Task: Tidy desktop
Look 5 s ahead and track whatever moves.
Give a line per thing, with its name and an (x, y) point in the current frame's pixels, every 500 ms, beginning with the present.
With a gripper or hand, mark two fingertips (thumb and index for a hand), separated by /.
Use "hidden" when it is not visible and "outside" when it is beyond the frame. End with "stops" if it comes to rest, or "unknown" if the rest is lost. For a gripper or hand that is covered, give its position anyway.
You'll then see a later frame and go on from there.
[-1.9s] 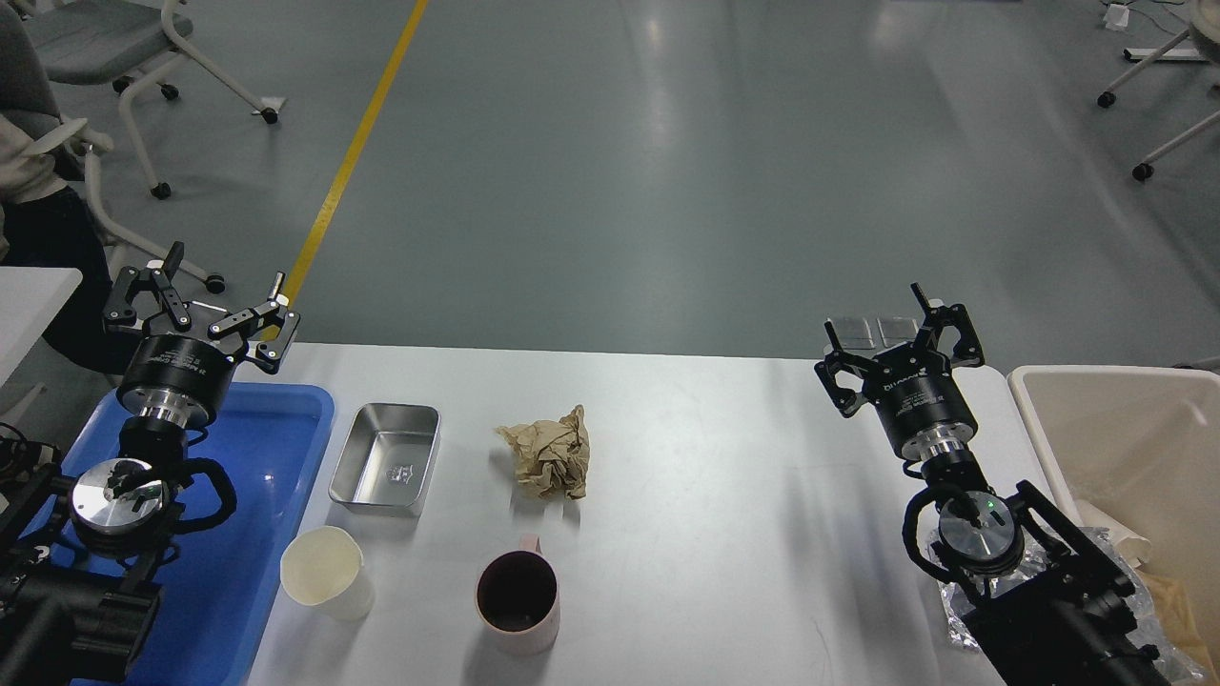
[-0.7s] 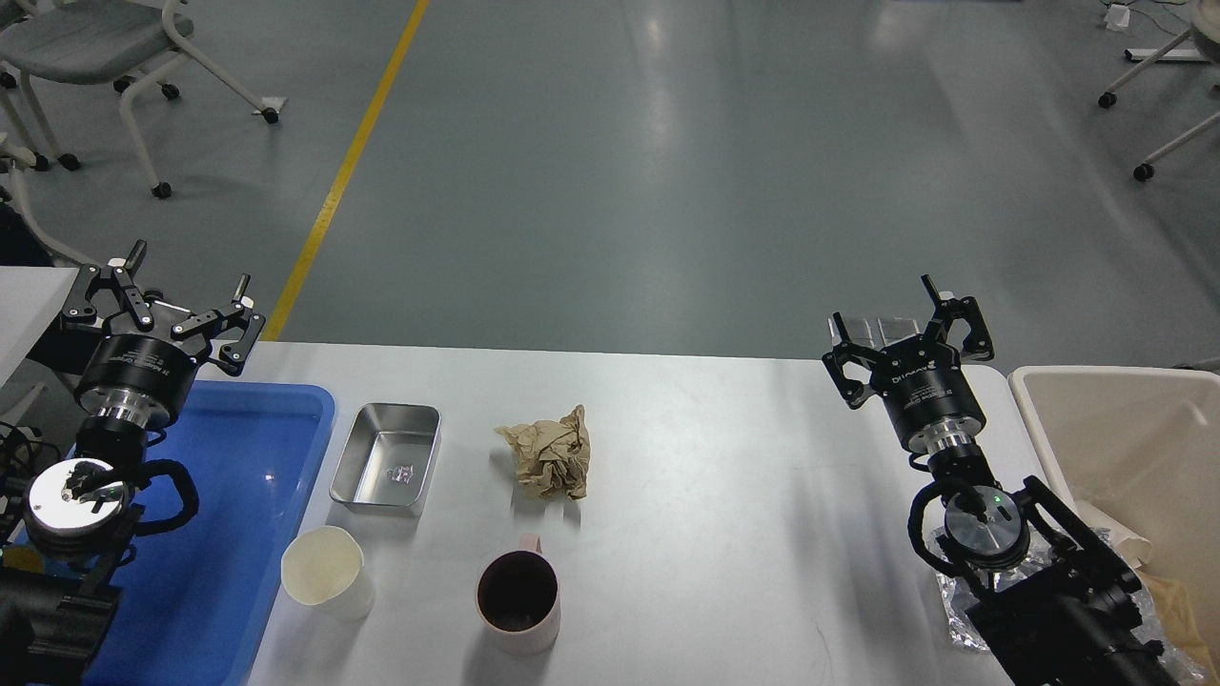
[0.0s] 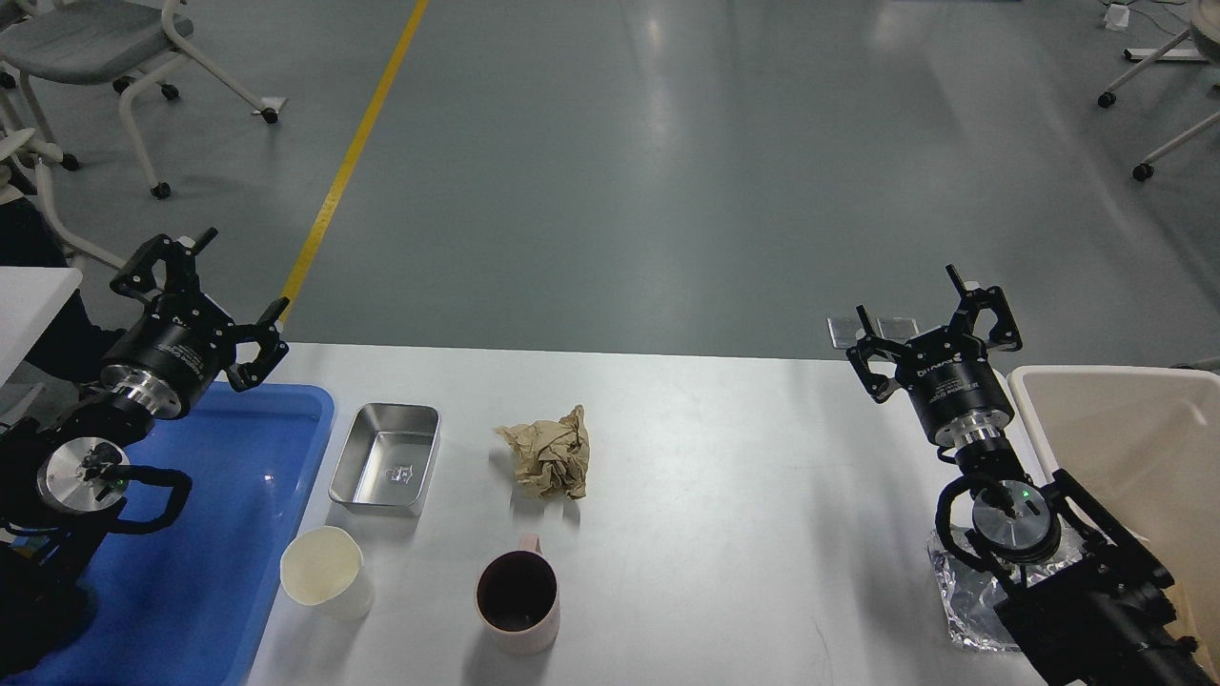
robot's left gripper: (234, 238)/(291, 303) (234, 271)/(248, 349) (121, 307)/(99, 385) (170, 356)/(138, 429) (240, 360)/(196, 415) (359, 394)/(323, 446) (454, 442)/(414, 488) (480, 508)/(427, 541) (511, 528)/(457, 559) (526, 566)/(478, 584) (512, 595)/(490, 599)

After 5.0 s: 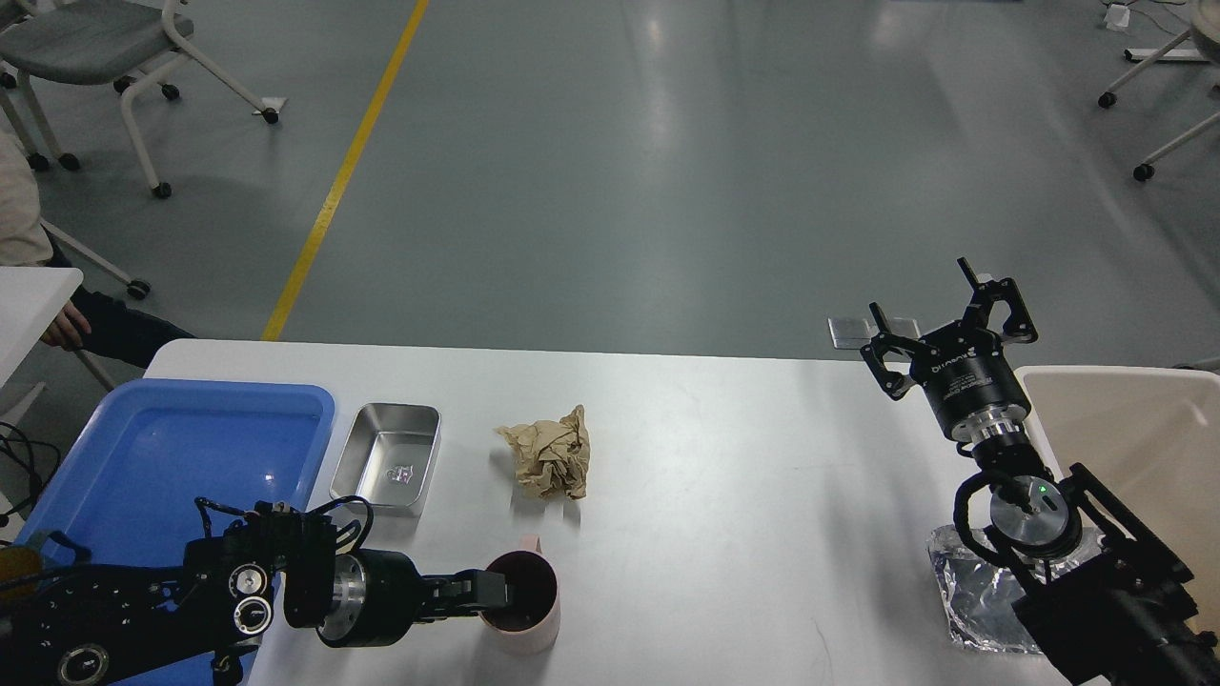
pink HOME mug: (518, 600) (538, 605) (535, 551) (466, 454) (396, 407) (259, 422) (149, 455) (141, 534) (142, 586) (149, 600) (152, 602)
robot's left gripper: (512, 595)/(489, 599) (493, 611)/(493, 611) (495, 545)/(495, 545) (421, 438)/(421, 438) (349, 399)/(349, 399) (192, 423)/(192, 423) (76, 461)/(75, 461) (83, 536)/(80, 537) (89, 601)/(82, 604) (126, 579)/(70, 600) (148, 504)/(70, 541)

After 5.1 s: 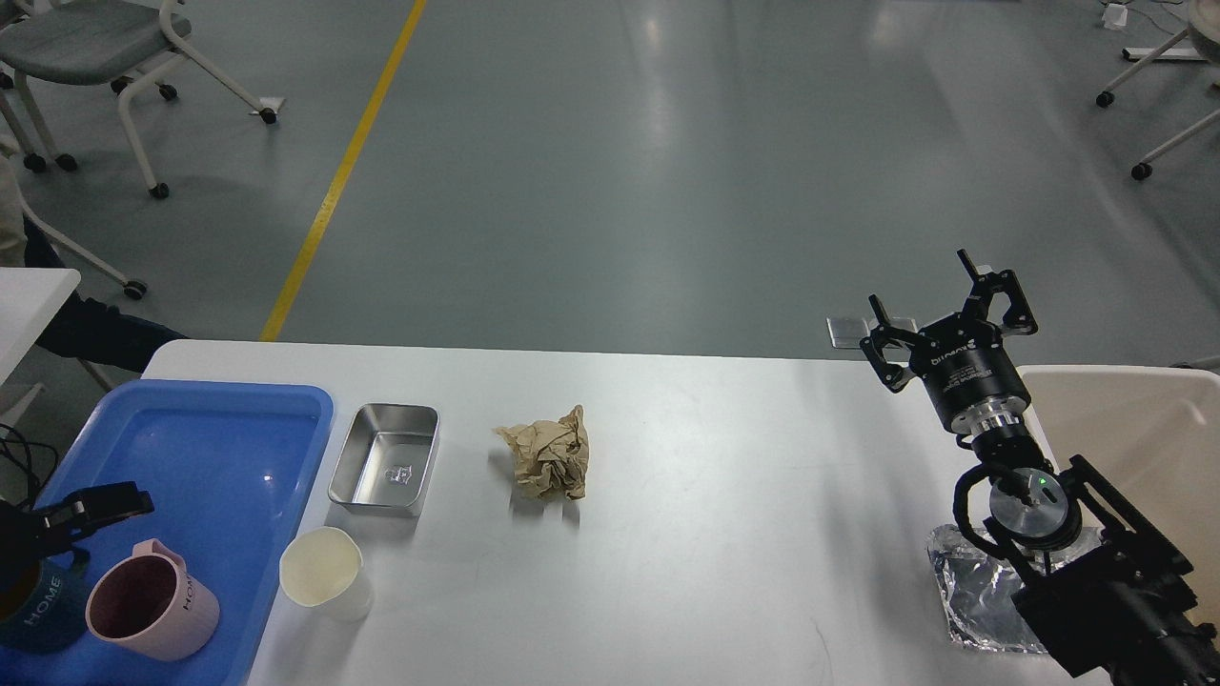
robot's left gripper: (139, 465)/(61, 502) (236, 340)/(177, 372) (245, 267)/(187, 295) (280, 280)/(224, 308) (261, 343)/(203, 377) (311, 399)/(255, 434) (334, 433)/(276, 461) (345, 443)/(288, 464) (348, 462)/(302, 476) (345, 473)/(307, 483) (339, 480)/(312, 487)

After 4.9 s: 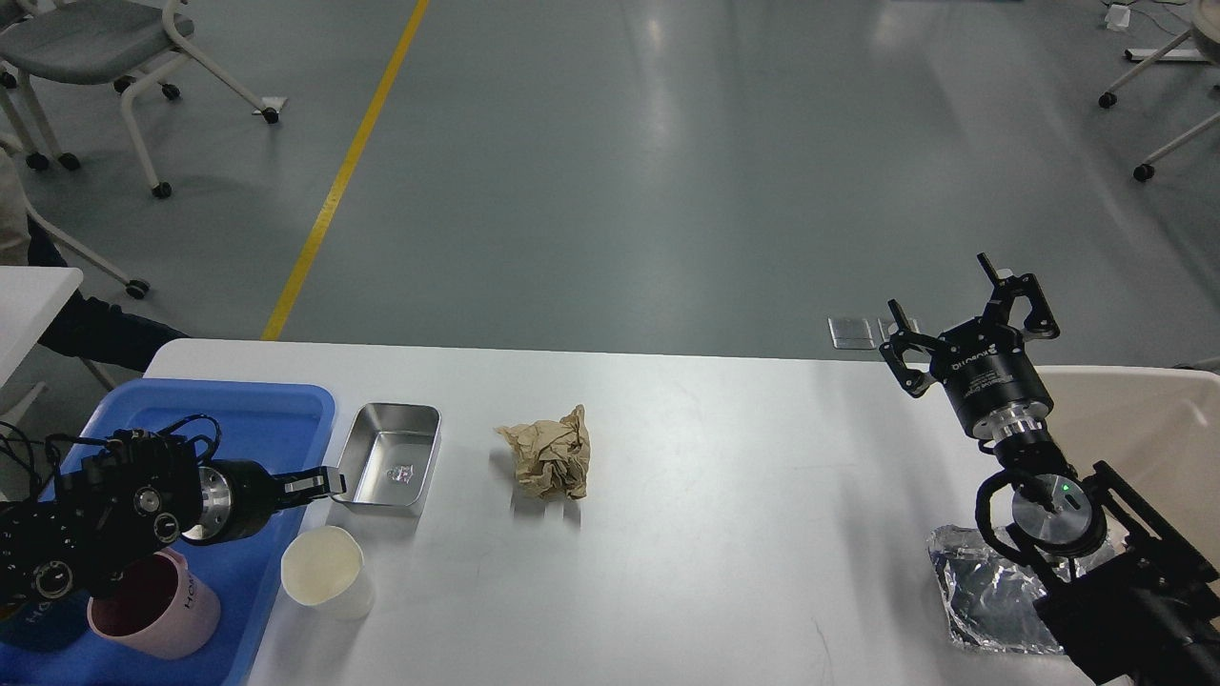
rectangular steel tin: (387, 457) (389, 457) (395, 457) (387, 436) (334, 367) (228, 350) (143, 358) (137, 398) (188, 429) (196, 463) (194, 471)
hand on the left: outside outside outside outside outside outside (11, 234)/(4, 242) (76, 215)/(65, 224) (133, 197)/(122, 205) (163, 188)/(151, 194) (178, 184)/(167, 189)
hand on the right: outside outside outside (30, 206)/(38, 232) (107, 252)/(108, 274) (153, 261)/(157, 281) (198, 249)/(211, 272) (264, 255)/(274, 276) (305, 260)/(312, 281) (325, 266)/(330, 285) (332, 268)/(338, 287)
robot's left gripper: (339, 480)/(312, 487) (342, 481)/(328, 485) (342, 483)/(342, 483) (335, 463)/(335, 463) (280, 384)/(280, 384) (105, 365)/(105, 365) (52, 383)/(52, 384) (59, 428)/(57, 429) (136, 460)/(132, 461) (168, 463)/(109, 483) (170, 314)/(117, 361)

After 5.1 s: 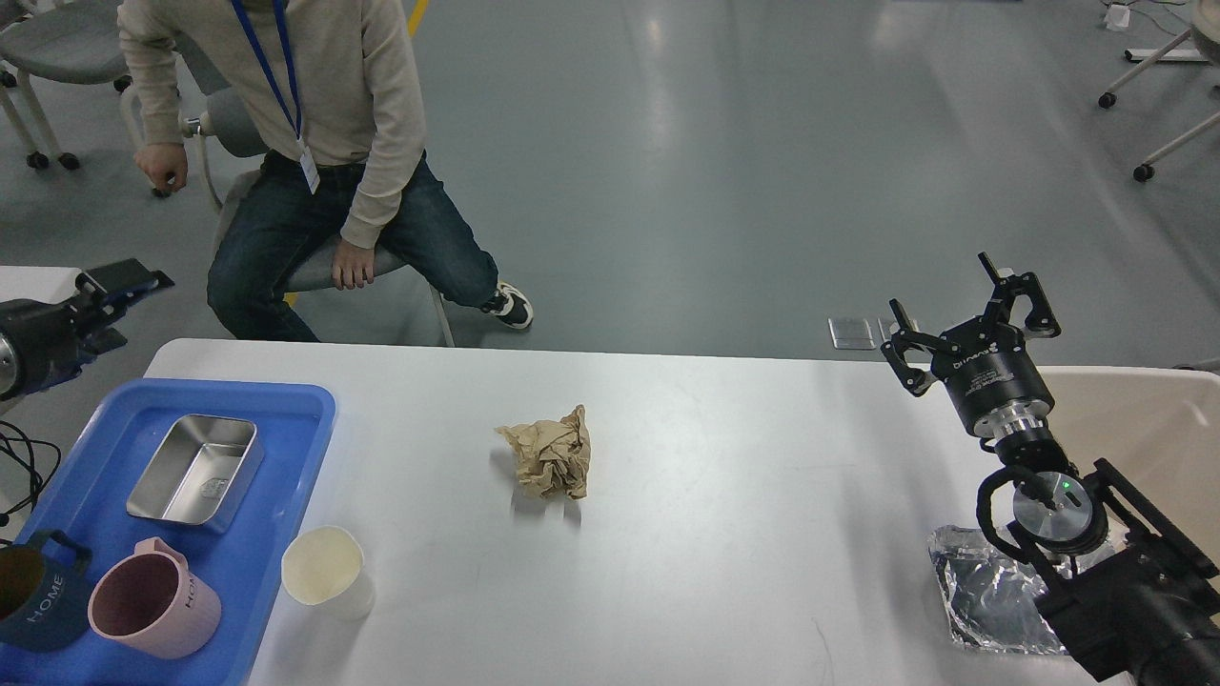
hand on the left: (181, 183)/(170, 189) (181, 183)/(170, 189) (201, 176)/(190, 182) (212, 175)/(200, 181) (212, 175)/(201, 181) (214, 175)/(202, 181) (215, 175)/(204, 181) (225, 209)/(210, 218) (251, 297)/(226, 314) stops
robot's left gripper: (162, 276)/(117, 329) (156, 98)/(192, 182) (129, 128)/(227, 177) (109, 171)/(213, 204) (169, 190)/(260, 233) (172, 201)/(262, 242) (174, 211)/(263, 251) (177, 226)/(264, 266) (178, 240)/(264, 279) (175, 253)/(261, 291) (177, 264)/(262, 302)
robot's right gripper: (976, 248)/(896, 291) (976, 252)/(896, 294) (985, 247)/(907, 294) (918, 271)/(896, 341) (987, 304)/(1029, 342) (1085, 278)/(1161, 273) (1105, 342)/(1192, 304) (1115, 429)/(1199, 416) (1144, 536)/outside (1098, 574)/(1179, 564) (1085, 581)/(1163, 571)

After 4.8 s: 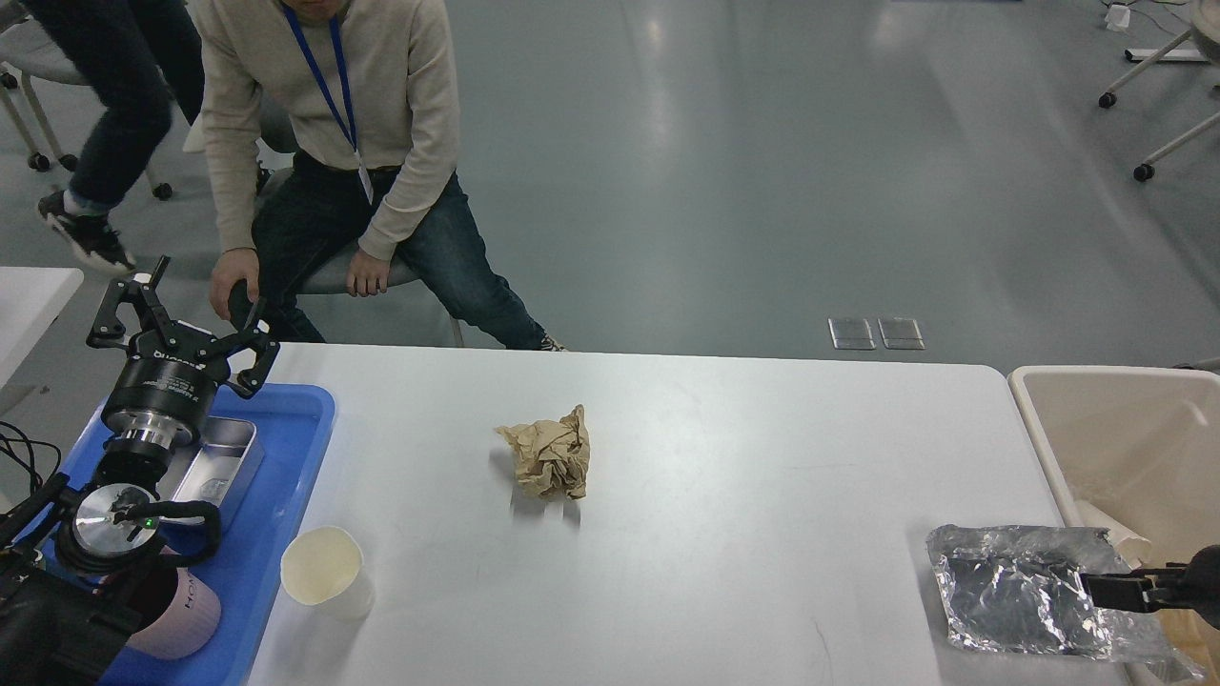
crumpled aluminium foil tray: (1041, 591) (1041, 591) (1029, 592) (1029, 596) (1054, 537) (1080, 476) (1061, 454) (954, 444) (809, 426) (737, 419) (735, 404)
robot's left gripper: (175, 261)/(261, 299) (178, 267)/(262, 305) (178, 268)/(262, 305) (177, 267)/(262, 305) (177, 268)/(262, 305) (185, 269)/(269, 306) (185, 268)/(270, 305) (176, 263)/(261, 302) (160, 261)/(247, 299) (146, 262)/(232, 303) (167, 264)/(243, 313)
robot's right gripper: (1079, 578)/(1157, 568) (1089, 586)/(1124, 581) (1097, 593)/(1097, 593) (1093, 599)/(1093, 599) (1109, 566)/(1109, 566) (1165, 490)/(1165, 490) (1172, 443)/(1172, 443) (1002, 447)/(1002, 447) (858, 409)/(858, 409) (798, 409)/(798, 409) (803, 390)/(803, 390)

